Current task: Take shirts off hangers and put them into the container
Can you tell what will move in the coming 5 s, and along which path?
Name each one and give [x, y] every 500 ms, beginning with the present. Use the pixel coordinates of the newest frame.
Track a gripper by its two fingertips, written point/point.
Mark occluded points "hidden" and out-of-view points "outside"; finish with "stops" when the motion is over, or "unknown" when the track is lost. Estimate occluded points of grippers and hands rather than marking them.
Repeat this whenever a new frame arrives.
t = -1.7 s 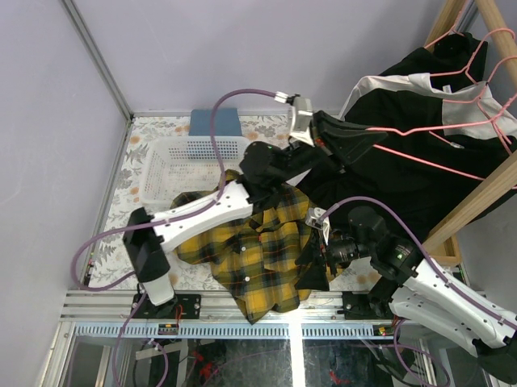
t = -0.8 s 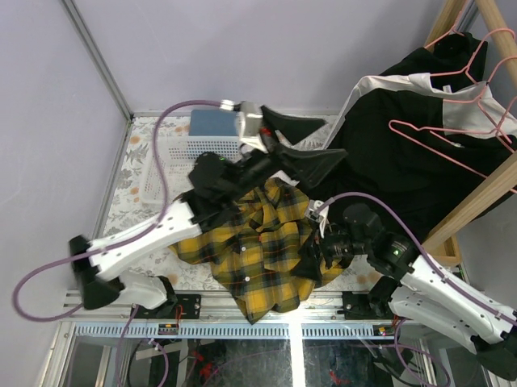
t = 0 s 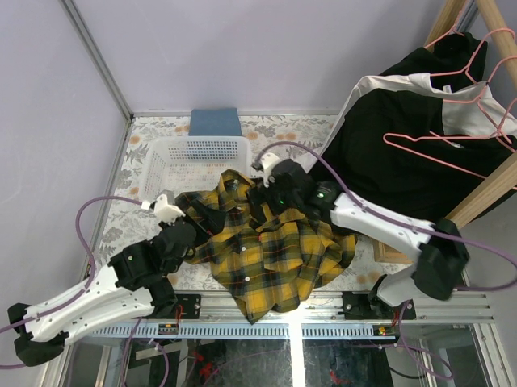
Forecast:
yellow plaid shirt: [262, 244] [266, 251] [265, 263] [264, 266] [260, 259] [247, 226] [234, 188] [226, 165] [221, 183] [218, 195] [218, 195]
white plastic basket: [196, 172] [196, 172] [196, 172] [196, 172] [196, 172] [196, 172] [196, 172] [196, 173] [191, 184] [188, 192] [188, 192]
left gripper: [217, 208]/[225, 217] [201, 206]/[215, 221] [191, 189]/[211, 215] [176, 174]/[197, 205] [164, 173]/[187, 204] [149, 179]/[178, 206] [133, 184]/[168, 207] [123, 189]/[160, 210] stops
right gripper: [250, 193]/[260, 223] [239, 208]/[255, 233] [246, 238]/[267, 260] [243, 264]/[271, 284] [246, 266]/[266, 279] [255, 233]/[262, 241] [234, 192]/[237, 198] [197, 162]/[201, 167] [198, 180]/[204, 186] [207, 191]/[216, 202] [232, 189]/[244, 214]

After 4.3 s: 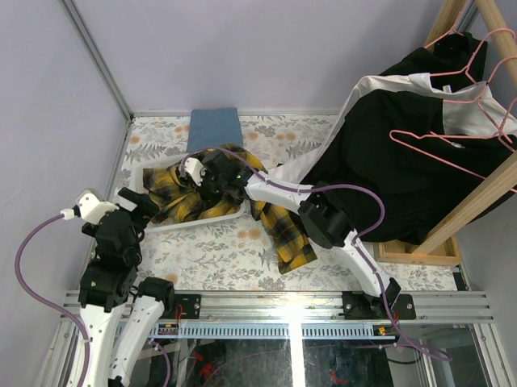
yellow plaid shirt: [218, 195] [218, 195] [218, 195] [215, 191] [212, 188] [195, 186] [196, 189] [196, 186] [196, 187] [192, 188] [191, 192]
right gripper: [200, 191]/[207, 198] [224, 190]/[234, 210] [245, 190]/[258, 218] [257, 195]/[266, 214] [268, 201]/[274, 209] [216, 159]/[221, 166] [206, 193]/[214, 201] [209, 157]/[221, 180] [219, 141]/[229, 165] [217, 156]/[228, 175] [204, 172]/[214, 188]

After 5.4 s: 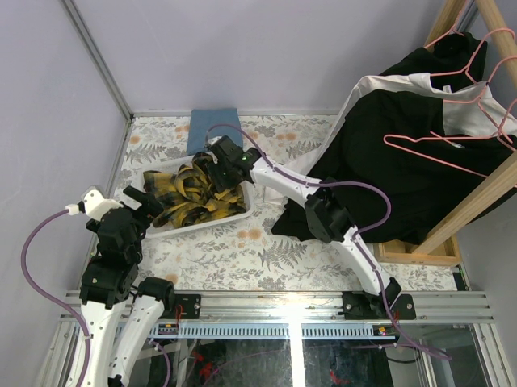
left gripper: [126, 189]/[163, 210] [126, 189]/[163, 210] [126, 189]/[163, 210] [135, 185]/[170, 207] [183, 163]/[210, 186] [277, 128]/[302, 148] [335, 110]/[356, 126] [354, 105]/[372, 120] [367, 105]/[387, 122] [363, 104]/[382, 119] [366, 99]/[384, 113]
right gripper: [209, 173]/[221, 192] [208, 139]/[221, 164] [206, 165]/[220, 186] [231, 156]/[240, 186] [281, 215]/[278, 238] [288, 258]/[301, 269] [291, 263]/[307, 276] [292, 269]/[309, 280] stops

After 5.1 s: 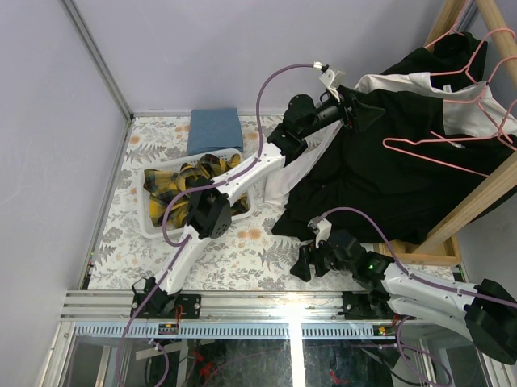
black shirt: [400, 171] [401, 175] [404, 181] [404, 182] [404, 182] [403, 183] [395, 183] [392, 179] stops
pink wire hanger: [470, 110] [472, 114] [477, 134] [477, 136] [477, 137] [477, 137] [472, 131] [470, 126] stops
left gripper: [368, 98]/[385, 111] [377, 115]/[389, 124] [391, 129]/[397, 134] [392, 126]/[398, 130] [394, 124]/[399, 128] [399, 130]/[401, 134] [397, 132]/[399, 136] [399, 119]/[401, 123] [393, 129]/[395, 133] [388, 137]/[390, 141] [393, 130]/[394, 134]

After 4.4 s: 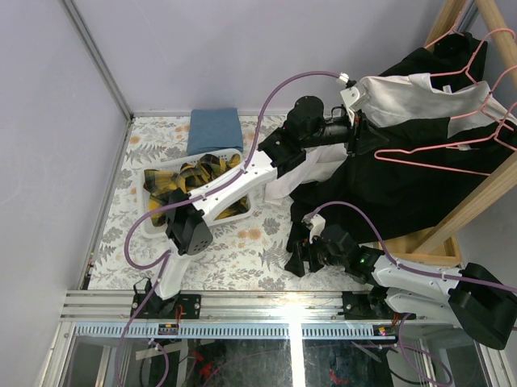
black shirt: [393, 180] [393, 178] [391, 176] [390, 175] [394, 180] [394, 179] [396, 170] [390, 165] [363, 173] [324, 189] [303, 193]
pink wire hanger: [471, 124] [469, 122] [466, 121] [463, 122] [470, 126] [473, 121] [476, 106] [457, 99] [388, 112] [315, 136] [280, 143]
left gripper: [388, 138]/[389, 142] [392, 131]/[394, 135] [396, 121]/[398, 125] [396, 117]/[397, 121] [391, 138]/[392, 142] [391, 141]/[393, 145] [396, 130]/[397, 134] [380, 125]/[382, 129] [327, 144]/[329, 148] [268, 176]/[270, 180] [243, 188]/[244, 192]
right gripper: [285, 268]/[301, 277] [285, 268]/[301, 277] [285, 268]/[301, 276] [284, 267]/[300, 276] [284, 267]/[300, 276] [284, 267]/[300, 276] [283, 267]/[299, 275] [284, 267]/[300, 275] [285, 265]/[301, 274] [276, 247]/[291, 260] [259, 249]/[280, 261]

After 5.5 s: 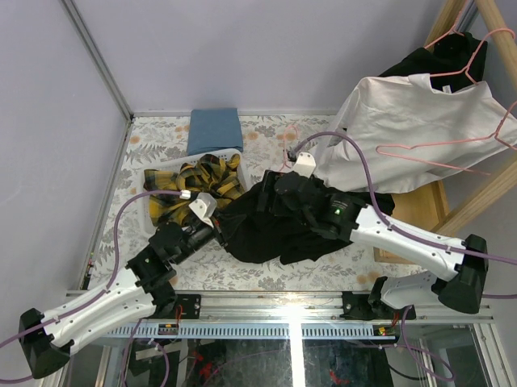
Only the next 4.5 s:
yellow plaid shirt: [195, 192] [195, 192] [195, 192] [195, 192] [195, 192] [195, 192] [195, 188] [192, 179] stops
white plastic basket: [195, 193] [195, 193] [195, 193] [195, 193] [195, 193] [195, 193] [194, 190] [192, 181] stops
black shirt: [296, 221] [296, 222] [297, 222] [298, 218] [300, 213] [303, 221] [306, 225] [305, 239] [300, 249] [294, 257]
pink wire hanger: [288, 178] [291, 179] [294, 181] [290, 178] [282, 177] [295, 180] [307, 170] [290, 199] [272, 210] [255, 217]
left gripper: [245, 214]/[246, 219] [249, 219]/[250, 223] [253, 224]/[254, 228] [254, 223]/[261, 235] [242, 211]/[262, 237] [229, 204]/[249, 226] [235, 206]/[250, 232] [223, 191]/[238, 212] [221, 200]/[235, 218] [220, 206]/[232, 225]
right gripper: [266, 173]/[258, 210] [266, 180]/[260, 207] [266, 187]/[262, 203] [267, 195]/[266, 203] [277, 207]/[277, 212] [303, 212]/[304, 217] [334, 206]/[334, 211] [322, 227]/[323, 232] [297, 233]/[298, 238] [273, 238]/[276, 242]

